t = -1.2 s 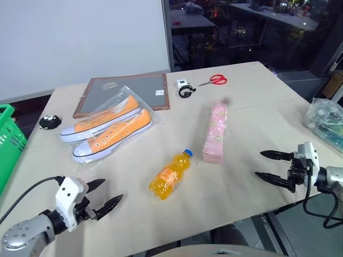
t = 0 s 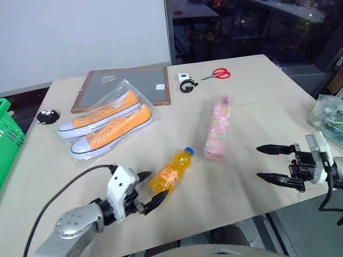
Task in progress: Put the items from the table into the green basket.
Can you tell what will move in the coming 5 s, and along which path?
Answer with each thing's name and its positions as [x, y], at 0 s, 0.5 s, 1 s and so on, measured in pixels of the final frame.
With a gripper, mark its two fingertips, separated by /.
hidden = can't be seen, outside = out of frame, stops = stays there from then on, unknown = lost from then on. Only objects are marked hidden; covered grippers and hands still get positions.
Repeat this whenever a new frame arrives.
orange soda bottle: [171, 172] [171, 172] [153, 154] [126, 125] hidden hidden hidden hidden hidden hidden hidden
long pink tissue pack: [218, 128] [218, 128] [218, 128] [219, 129] [221, 131] [224, 132] [228, 134] [222, 134] [215, 132] stops
left gripper: [152, 172]/[169, 190] [157, 169]/[174, 185] [143, 152]/[161, 164] [117, 127]/[136, 137] outside outside [51, 114]/[79, 120] [126, 122]/[147, 130] [149, 123]/[166, 137] [116, 123]/[133, 144] [106, 128]/[127, 148]
right gripper: [256, 148]/[256, 174] [256, 148]/[259, 176] [256, 144]/[260, 173] [241, 124]/[242, 151] [219, 94]/[212, 118] [222, 97]/[216, 121] [225, 100]/[219, 123] [234, 110]/[226, 131] [233, 118]/[220, 133] [223, 123]/[205, 127] [222, 127]/[210, 129]

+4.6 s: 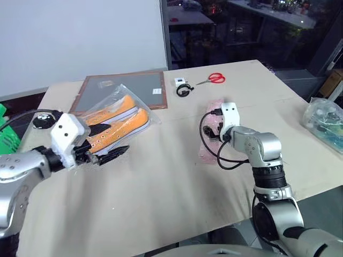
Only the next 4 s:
long pink tissue pack: [212, 132] [214, 133] [210, 131] [163, 111] [142, 109] [128, 99] [49, 49] hidden hidden
left gripper: [111, 125]/[130, 146] [105, 129]/[126, 148] [107, 120]/[130, 138] [134, 110]/[148, 117] [138, 101]/[146, 100] [122, 85]/[129, 81] outside outside outside
right gripper: [223, 125]/[204, 128] [221, 127]/[211, 129] [213, 125]/[207, 127] [175, 112]/[169, 118] [158, 114]/[151, 121] [168, 115]/[160, 130] [195, 99]/[192, 120] [202, 90]/[205, 115] [199, 88]/[202, 115]

